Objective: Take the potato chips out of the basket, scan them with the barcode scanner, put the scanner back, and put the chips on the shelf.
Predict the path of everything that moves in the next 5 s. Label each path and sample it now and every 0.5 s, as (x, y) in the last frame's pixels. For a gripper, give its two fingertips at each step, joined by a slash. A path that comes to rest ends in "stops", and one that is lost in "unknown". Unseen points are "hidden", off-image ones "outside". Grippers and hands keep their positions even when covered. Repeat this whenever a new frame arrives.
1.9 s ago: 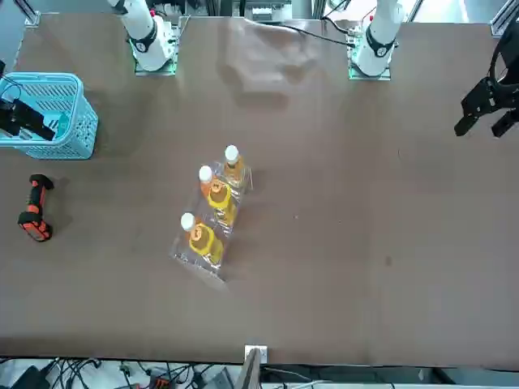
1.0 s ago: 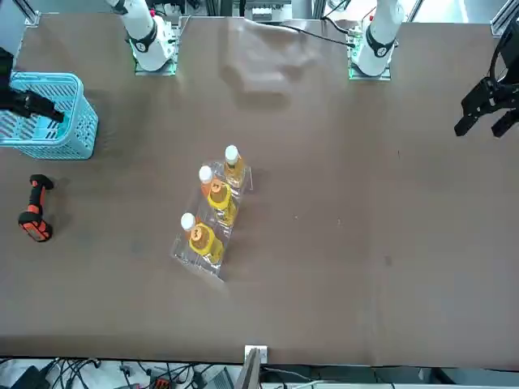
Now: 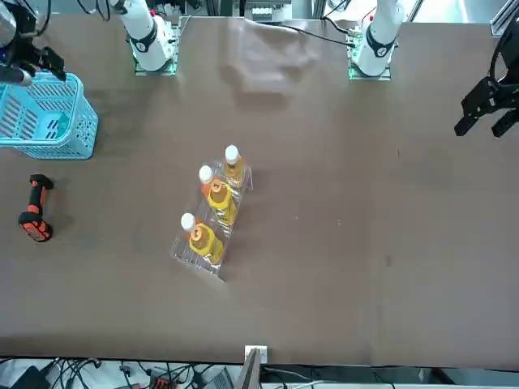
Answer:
left gripper: (64, 73)/(63, 80) (62, 91)/(60, 97) (60, 106)/(58, 111) (62, 114)/(59, 119) (64, 121)/(60, 125) (66, 124)/(61, 129) (67, 124)/(62, 129) (68, 123)/(62, 128) stops

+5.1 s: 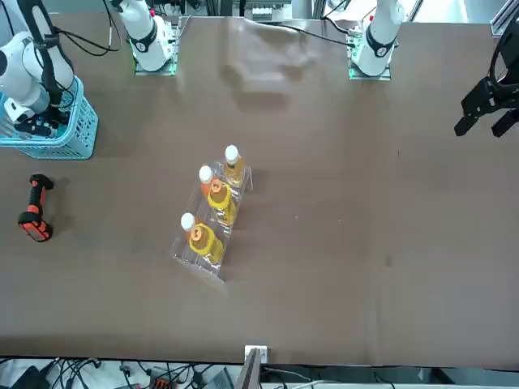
teal bag of potato chips: (60, 127) (60, 127) (60, 127) (60, 127) (60, 128) (61, 129) (60, 129) (57, 126) (53, 120) (48, 112) (40, 105)
left gripper: (69, 121)/(62, 125) (69, 122)/(62, 125) (67, 122)/(62, 125) (66, 122)/(62, 124) (66, 123)/(62, 124) (66, 123)/(62, 125) (66, 122)/(62, 124) (63, 119)/(59, 120) (60, 111)/(56, 112) (56, 102)/(52, 103) (48, 95)/(43, 95)

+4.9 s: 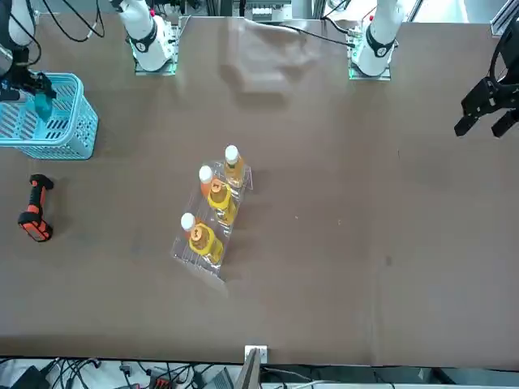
teal bag of potato chips: (43, 105) (32, 106) (74, 130) (111, 154) (134, 169) (143, 175) (146, 178) stops
left gripper: (50, 95)/(46, 96) (40, 95)/(35, 95) (80, 118)/(76, 118) (116, 142)/(112, 142) (139, 159)/(135, 159) (148, 167)/(144, 166) (152, 170)/(147, 169) (156, 171)/(146, 169) (128, 171)/(117, 169) (100, 171)/(89, 168) (74, 174)/(62, 170)

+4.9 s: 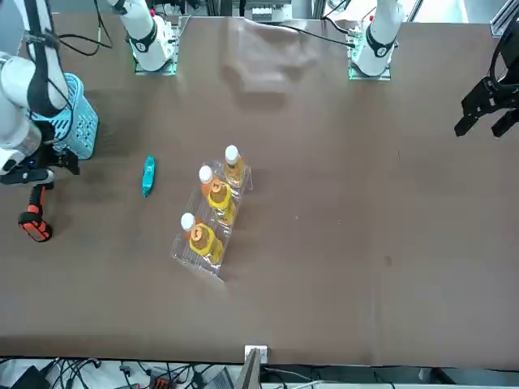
left gripper: (79, 171)/(67, 168) (60, 181)/(47, 178) (51, 187)/(35, 185) (48, 193)/(31, 190) (46, 196)/(31, 193) (45, 197)/(32, 195) (44, 199)/(33, 196) (42, 200)/(33, 198) (41, 202)/(31, 201) (41, 202)/(31, 201) (51, 197)/(41, 196)

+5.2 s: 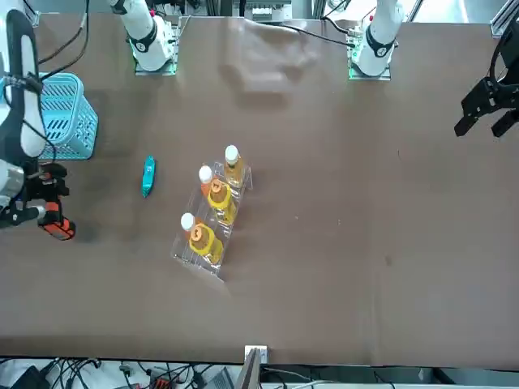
orange and black barcode scanner: (55, 204) (92, 197) (111, 178) (124, 164) (139, 153) (151, 144) (156, 140) (154, 142) (141, 148) (115, 159) (58, 169)
left gripper: (60, 193)/(50, 192) (99, 187)/(89, 186) (118, 170)/(108, 169) (131, 156)/(121, 154) (147, 148)/(138, 145) (160, 141)/(150, 138) (165, 137)/(155, 134) (163, 139)/(153, 135) (149, 144)/(140, 140) (123, 152)/(114, 149) (64, 157)/(54, 156)

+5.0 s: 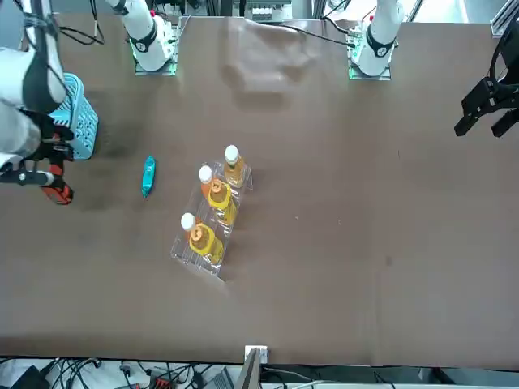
orange and black barcode scanner: (58, 169) (18, 179) (19, 188) (23, 194) (29, 197) (34, 200) stops
left gripper: (64, 157)/(54, 156) (24, 168)/(14, 167) (25, 176)/(15, 176) (29, 183)/(18, 182) (35, 188)/(24, 186) (41, 192)/(30, 190) (42, 187)/(32, 190) (42, 183)/(34, 190) (58, 187)/(49, 191) (79, 194)/(69, 192) (127, 192)/(114, 190)

